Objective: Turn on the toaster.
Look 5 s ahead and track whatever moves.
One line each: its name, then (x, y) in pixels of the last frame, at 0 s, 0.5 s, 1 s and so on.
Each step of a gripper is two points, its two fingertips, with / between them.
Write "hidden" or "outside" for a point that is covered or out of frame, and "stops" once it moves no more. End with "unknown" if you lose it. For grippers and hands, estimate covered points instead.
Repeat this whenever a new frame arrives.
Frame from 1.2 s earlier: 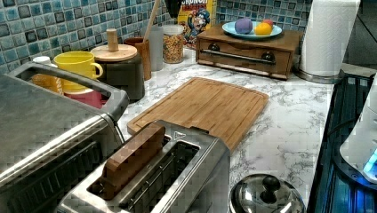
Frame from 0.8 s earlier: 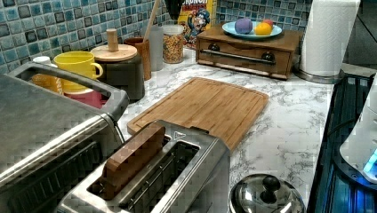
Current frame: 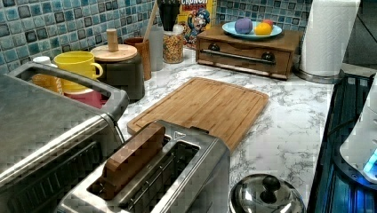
brown toy bread slice: (134, 161) (134, 161) (134, 161) (134, 161) (134, 161) (134, 161) (134, 161) (134, 164) (134, 173) (132, 184) (131, 186)
black robot gripper: (167, 31)/(170, 29) (169, 57)/(171, 55) (186, 82)/(188, 80) (190, 96)/(192, 94) (194, 110)/(197, 108) (200, 124)/(202, 122) (203, 132)/(205, 130) (201, 133)/(203, 130) (200, 146)/(202, 144) (196, 161)/(198, 158) (194, 163)/(196, 161)

